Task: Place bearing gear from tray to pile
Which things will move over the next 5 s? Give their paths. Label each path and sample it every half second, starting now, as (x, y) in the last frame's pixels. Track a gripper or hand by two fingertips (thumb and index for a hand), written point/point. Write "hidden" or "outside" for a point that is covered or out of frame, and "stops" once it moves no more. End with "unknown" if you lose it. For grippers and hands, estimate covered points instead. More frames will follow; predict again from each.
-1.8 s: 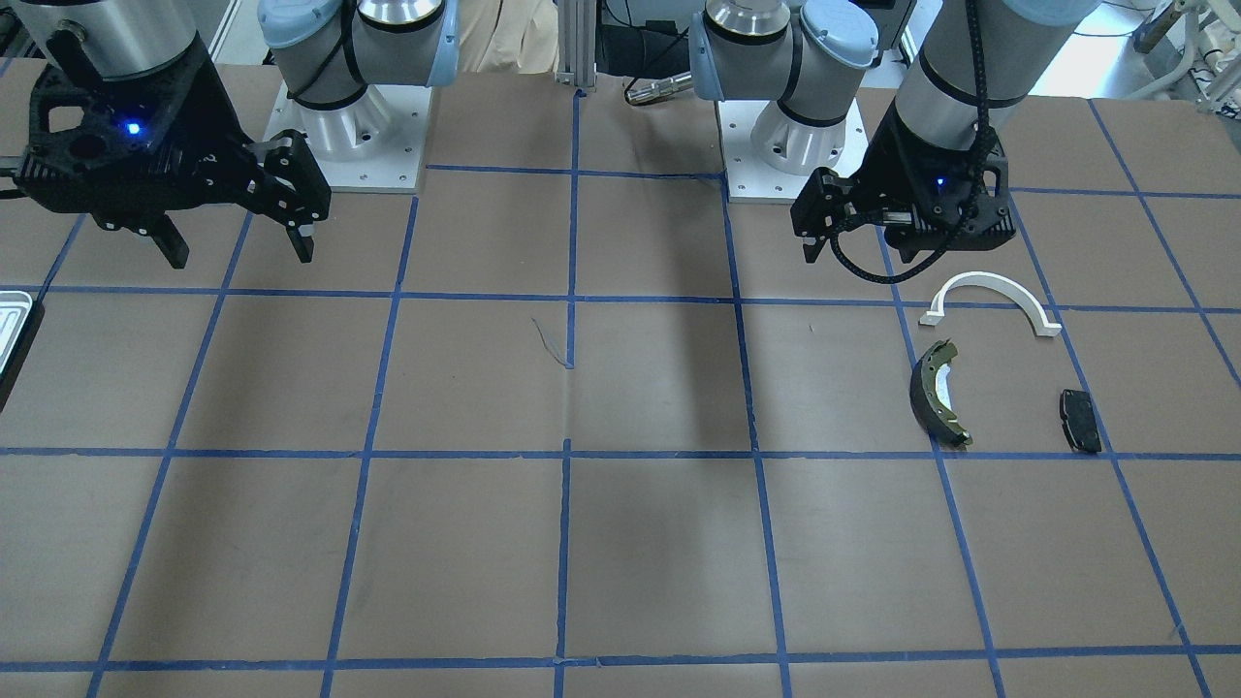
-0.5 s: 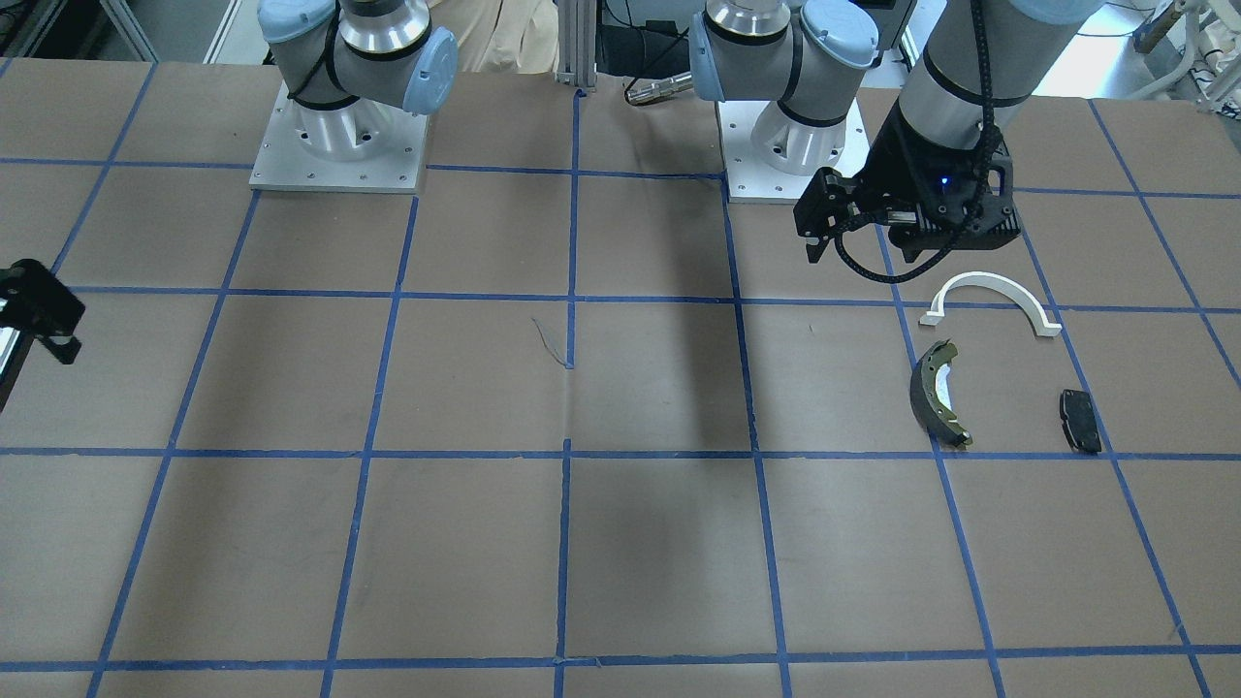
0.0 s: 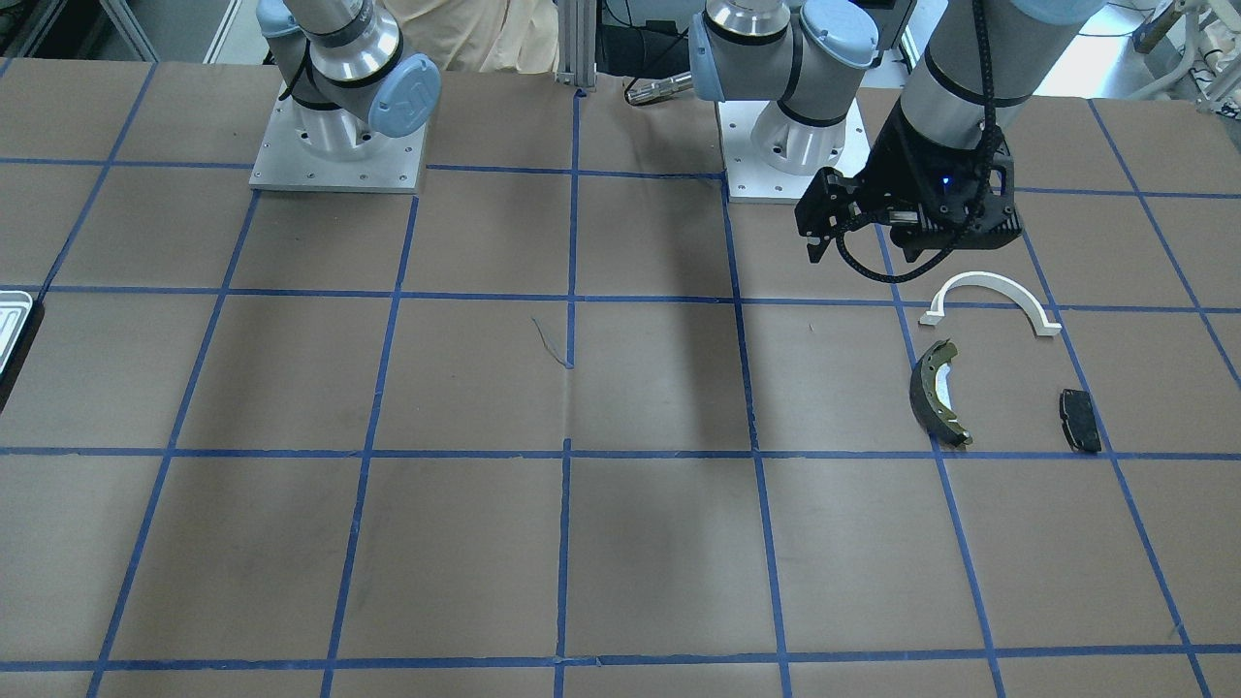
robot's right gripper: outside outside outside outside outside outside outside outside outside outside (86, 450)/(63, 453)

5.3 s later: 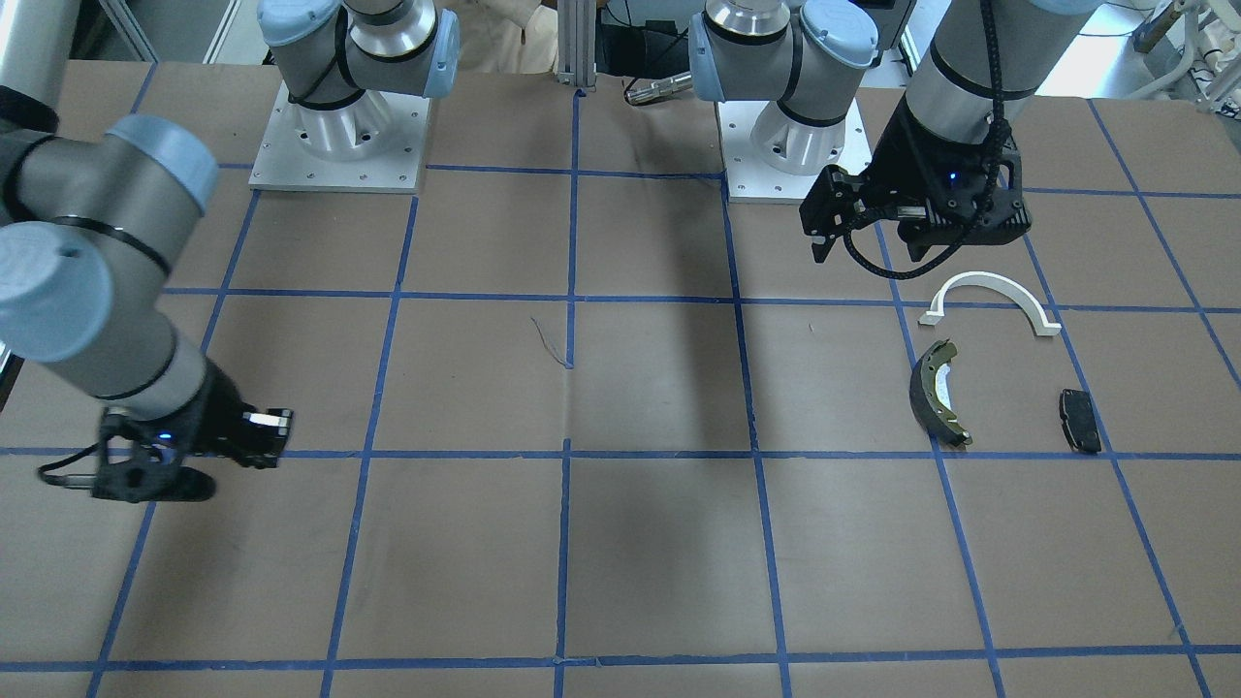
robot's left gripper: (905, 257)/(819, 258) (902, 261)/(817, 261) (900, 264)/(815, 264) (900, 274)/(815, 275) (879, 314)/(797, 317) (766, 363)/(686, 361) (672, 398)/(597, 391) (633, 422)/(563, 413) (621, 429)/(564, 420) (616, 424)/(570, 417) (607, 424)/(578, 419)
robot's right gripper: (273, 455)/(251, 455) (509, 434)/(491, 431) (588, 422)/(571, 419) (590, 422)/(560, 417) (442, 489)/(365, 480) (169, 490)/(77, 494) (5, 416)/outside (10, 357)/outside outside outside outside

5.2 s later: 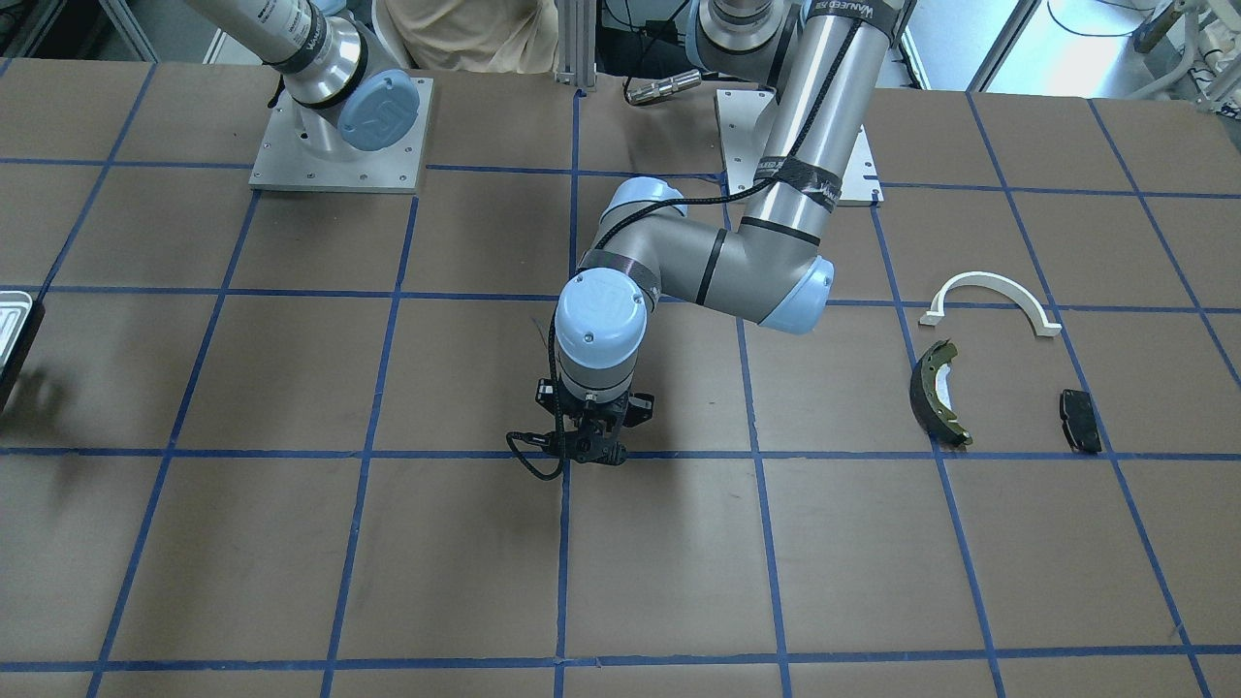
robot's left gripper: (607, 424)/(579, 419) (607, 423)/(578, 419) (598, 422)/(582, 419) (637, 429)/(619, 427) (829, 444)/(809, 442) (1027, 430)/(1007, 430) (1084, 404)/(1067, 406) (1035, 398)/(1020, 400) (1011, 399)/(996, 400) (992, 399)/(977, 400) (985, 394)/(969, 394)
robot's right gripper: outside outside outside outside outside outside (24, 400)/(3, 409) (230, 456)/(209, 462) (468, 431)/(448, 434) (581, 407)/(564, 407) (598, 407)/(565, 406)

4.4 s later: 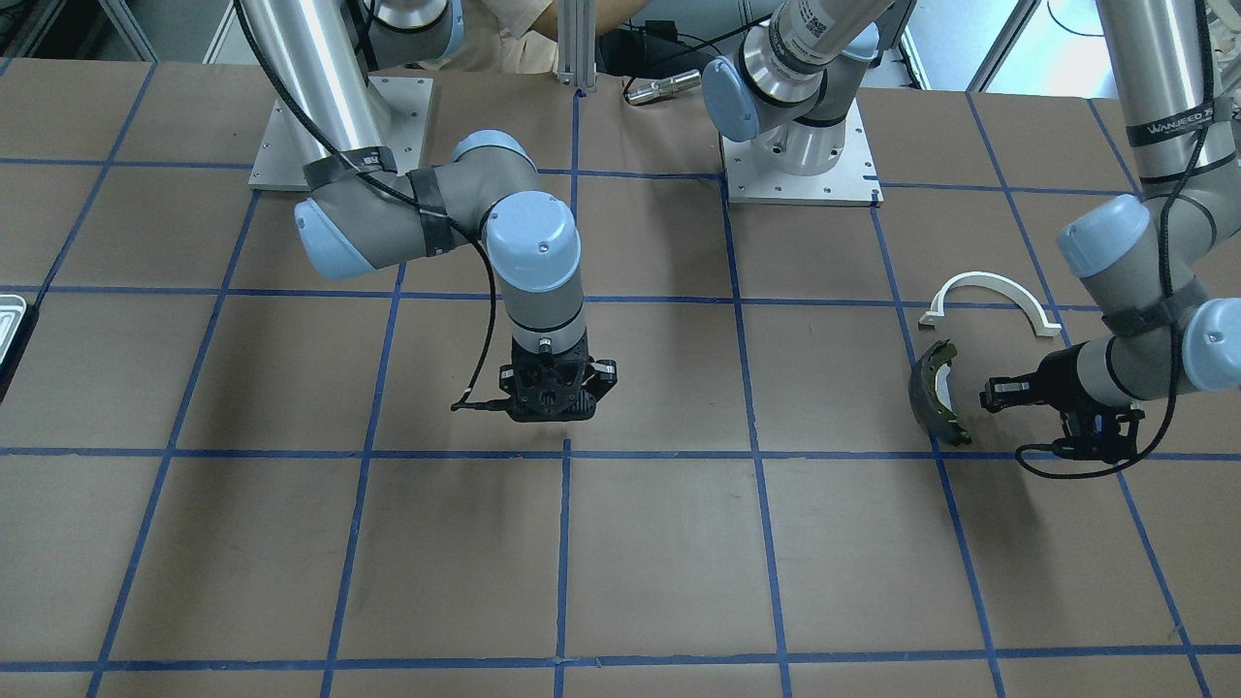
hand on the right: outside outside outside (710, 23)/(725, 27) (686, 43)/(698, 49) (663, 62)/(673, 70) (659, 66)/(669, 73) (655, 70)/(665, 76) outside outside outside
robot's left gripper: (996, 401)/(981, 401) (986, 395)/(970, 395) (1011, 392)/(968, 393) (1049, 412)/(976, 410) (879, 433)/(798, 426) (707, 421)/(629, 406) (641, 423)/(572, 403) (628, 428)/(563, 408) (615, 427)/(561, 409) (610, 426)/(564, 411) (595, 424)/(578, 418)
robot's right gripper: (570, 410)/(552, 411) (591, 405)/(571, 405) (574, 427)/(500, 429) (362, 390)/(264, 384) (315, 313)/(214, 304) stops

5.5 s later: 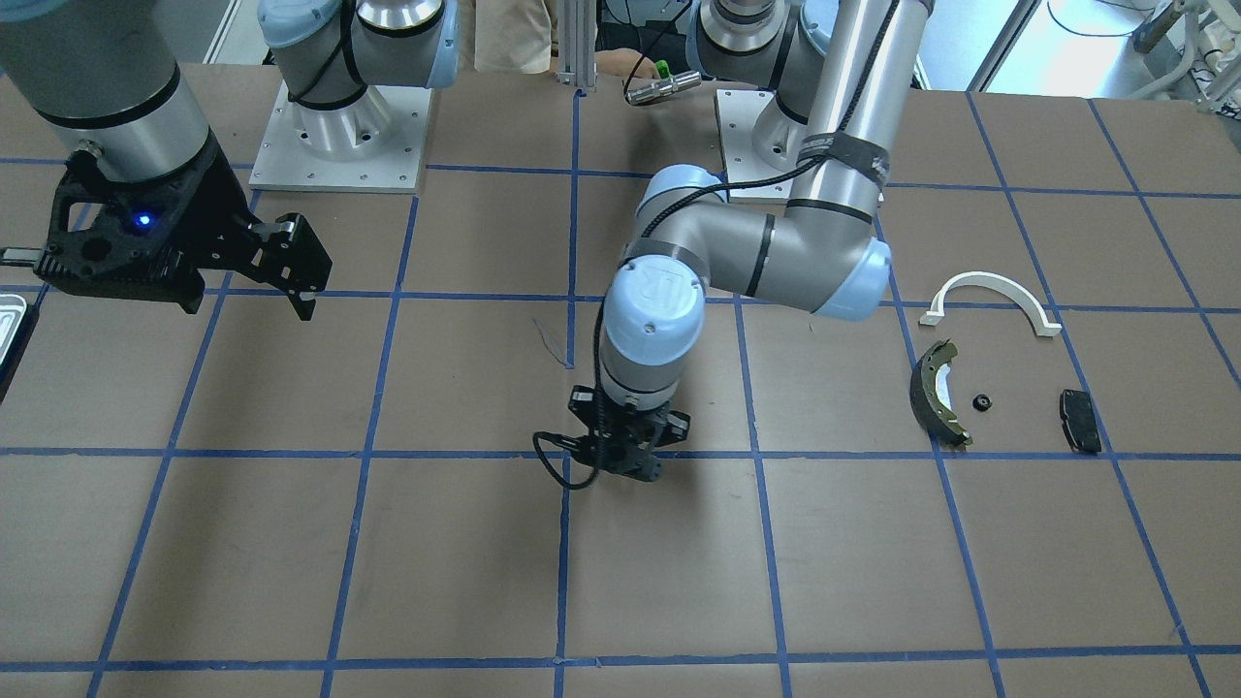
robot's left gripper: (631, 442)/(614, 437) (822, 461)/(802, 458) (1017, 444)/(998, 442) (1066, 410)/(1049, 410) (1025, 407)/(1010, 407) (1006, 405)/(991, 405) (1015, 399)/(1000, 399) (1013, 400)/(998, 400) (1011, 401)/(996, 401) (1034, 400)/(988, 398) (1074, 405)/(1009, 401)

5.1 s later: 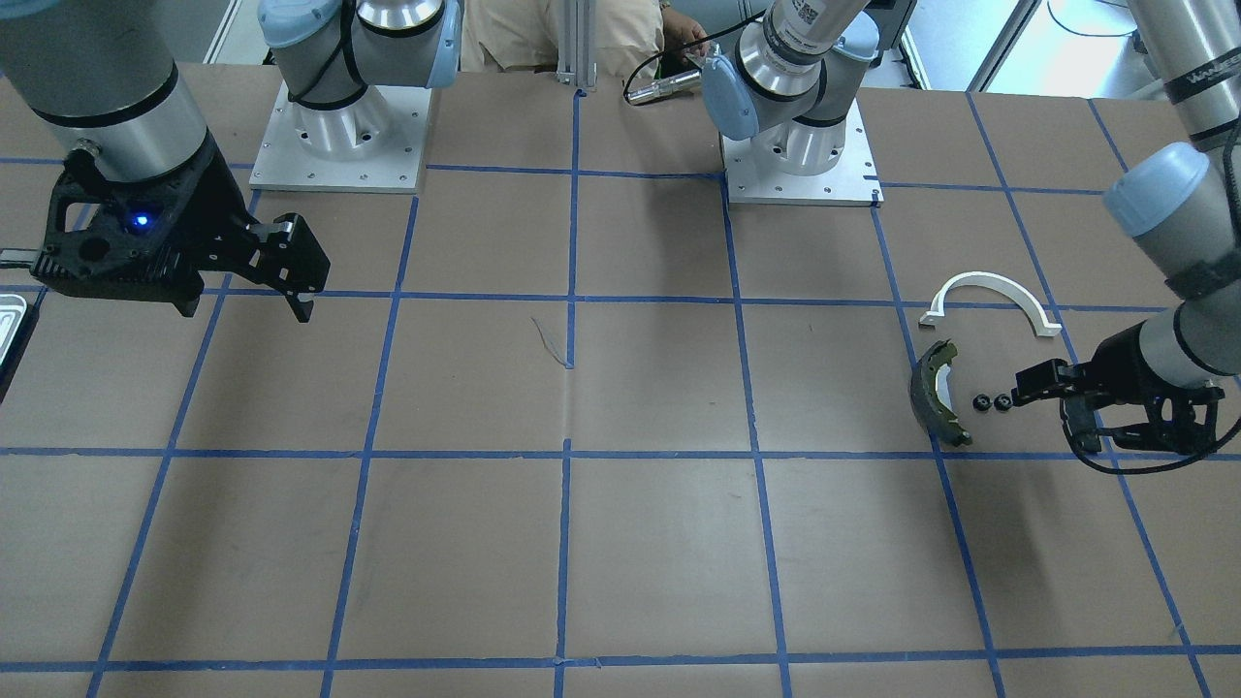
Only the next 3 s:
hand on the right: (688, 47)/(704, 45) (681, 37)/(695, 39) (674, 27)/(686, 34) (667, 18)/(677, 29) (671, 22)/(684, 24) (672, 26)/(685, 25) (670, 31)/(681, 31)
robot's left gripper: (1080, 404)/(1013, 400) (1071, 408)/(986, 396) (1028, 376)/(935, 364) (940, 358)/(847, 342) (891, 321)/(798, 303) (892, 302)/(802, 287) (902, 300)/(813, 288)

